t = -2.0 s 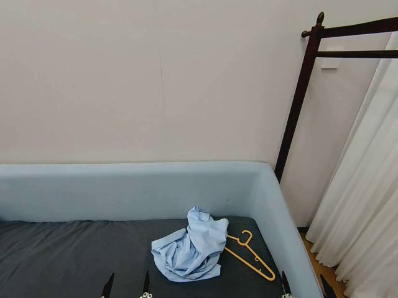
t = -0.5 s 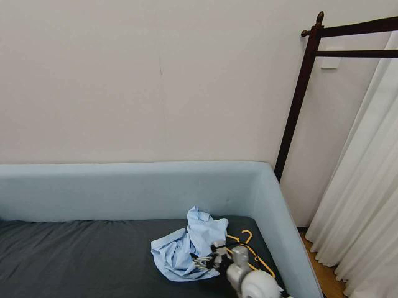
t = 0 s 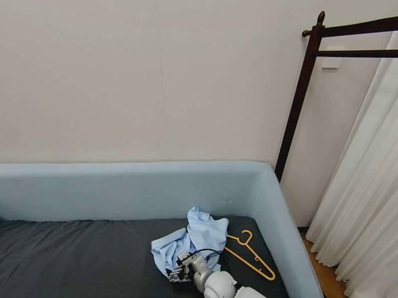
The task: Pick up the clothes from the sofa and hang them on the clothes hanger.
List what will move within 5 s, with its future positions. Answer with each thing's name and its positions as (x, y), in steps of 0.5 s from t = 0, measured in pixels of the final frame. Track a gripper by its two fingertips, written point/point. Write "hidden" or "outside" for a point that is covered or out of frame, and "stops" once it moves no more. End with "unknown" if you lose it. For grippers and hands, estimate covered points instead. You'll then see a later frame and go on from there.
light blue shirt: (191, 247) (191, 247) (191, 247) (190, 246) (169, 235) (141, 244) (159, 258) (174, 263) stops
robot's right gripper: (184, 254)/(168, 267) (186, 259)/(174, 269) (183, 259)/(180, 262) (182, 232)/(182, 232) (145, 166)/(145, 167) (157, 149)/(157, 149) (212, 220)/(212, 220) (224, 220)/(221, 222) (226, 240)/(212, 244) (189, 253)/(170, 262) (168, 267)/(148, 274)

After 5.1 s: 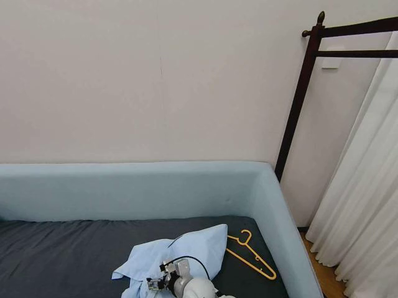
light blue shirt: (175, 264) (175, 264) (175, 263) (157, 253) (150, 263) (161, 268) (164, 269) (164, 269) (164, 269) (166, 269) (173, 268)
robot's left gripper: outside outside outside outside outside outside outside outside outside outside (101, 265)/(124, 272)
robot's right gripper: (167, 269)/(149, 277) (164, 272)/(157, 275) (160, 265)/(160, 265) (141, 210)/(141, 210) (182, 232)/(181, 232) (225, 267)/(223, 271) (212, 277)/(199, 289) (206, 294)/outside (200, 296)/(200, 297) (203, 270)/(203, 270) (218, 239)/(218, 239)

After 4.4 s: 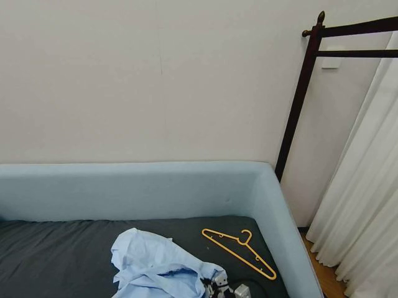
light blue shirt: (164, 269) (172, 268) (179, 268) (180, 268) (181, 269) (181, 269) (182, 268) (183, 262) (181, 234) (180, 207) (179, 211)
robot's left gripper: outside (97, 267)/(123, 272) (128, 268)/(147, 279) (142, 267)/(161, 278) (149, 272)/(167, 284) (152, 278)/(163, 285) (163, 283)/(163, 283) (154, 262)/(154, 262) (140, 177)/(140, 177) (114, 130)/(114, 130) (113, 125)/(113, 125)
robot's right gripper: (202, 282)/(202, 282) (215, 240)/(215, 240) (224, 236)/(224, 237) (230, 241)/(230, 241) (229, 242)/(228, 242) (231, 243)/(231, 243) (233, 242)/(233, 242) (242, 232)/(242, 232) (240, 167)/(240, 167) (230, 120)/(229, 120) (241, 121)/(241, 122)

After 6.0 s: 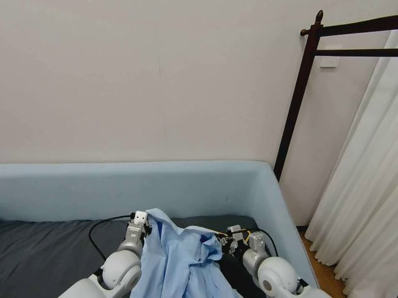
orange plastic clothes hanger: (241, 251) (241, 251) (241, 251) (241, 251) (241, 250) (241, 248) (243, 238) (243, 210) (241, 225) (209, 268) (206, 255)
robot's left gripper: (145, 216)/(145, 216) (149, 221)/(149, 221) (149, 224)/(149, 224) (145, 227)/(145, 227) (144, 229)/(144, 229) (142, 229)/(142, 229) (140, 230)/(140, 230) (139, 230)/(139, 230) (139, 229)/(139, 229) (136, 228)/(136, 228) (140, 231)/(140, 231)
robot's right gripper: (217, 234)/(217, 234) (220, 231)/(218, 231) (253, 232)/(241, 235) (260, 244)/(244, 249) (260, 251)/(247, 253) (254, 254)/(250, 255) (257, 252)/(256, 252) (259, 214)/(258, 214) (268, 228)/(267, 229) (232, 267)/(232, 268) (227, 257)/(227, 258)

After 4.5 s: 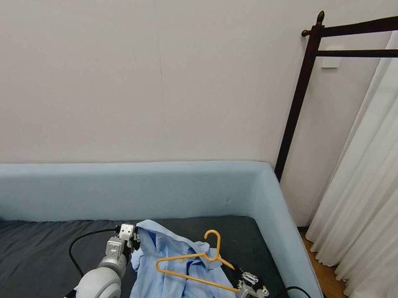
light blue shirt: (178, 265) (179, 265) (182, 265) (187, 264) (180, 259) (171, 252) stops
orange plastic clothes hanger: (209, 268) (206, 255) (202, 247) (195, 242) (185, 233) (175, 220) (180, 214) (177, 210) (178, 210) stops
robot's left gripper: (136, 228)/(136, 228) (140, 231)/(140, 231) (147, 233)/(148, 233) (162, 234)/(162, 234) (169, 231)/(169, 231) (170, 226)/(170, 226) (160, 224)/(170, 228) (140, 188)/(154, 206) (155, 184)/(161, 200) (160, 195)/(164, 211) (166, 206)/(168, 215)
robot's right gripper: (232, 267)/(232, 268) (227, 257)/(227, 258) (224, 250)/(223, 251) (219, 242)/(219, 243) (207, 235)/(206, 235) (192, 219)/(192, 220) (200, 214)/(199, 215) (198, 209)/(198, 210) (201, 210)/(200, 211) (203, 209)/(202, 210) (200, 213)/(200, 214)

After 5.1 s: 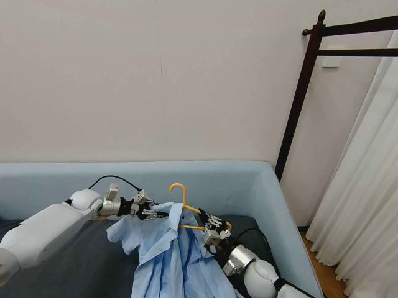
light blue shirt: (170, 250) (172, 249) (173, 248) (175, 248) (175, 248) (176, 248) (177, 248) (176, 247) (179, 243) (183, 238) (187, 233)
orange plastic clothes hanger: (178, 213) (180, 212) (181, 206) (181, 199) (181, 198) (183, 199) (183, 199) (181, 198) (179, 198) (178, 199) (176, 200)
robot's left gripper: (166, 209)/(168, 215) (169, 210)/(169, 211) (170, 208)/(170, 208) (170, 205)/(170, 205) (170, 205)/(170, 205) (172, 205)/(172, 205) (172, 205)/(172, 205) (170, 205)/(170, 206) (166, 201)/(166, 201) (161, 205)/(161, 205) (162, 204)/(162, 204)
robot's right gripper: (200, 211)/(199, 212) (200, 209)/(200, 210) (209, 205)/(202, 214) (233, 243)/(220, 261) (222, 243)/(209, 260) (220, 242)/(210, 253) (214, 243)/(212, 245) (211, 243)/(210, 243) (228, 214)/(228, 214) (243, 186)/(243, 186) (238, 171)/(237, 171)

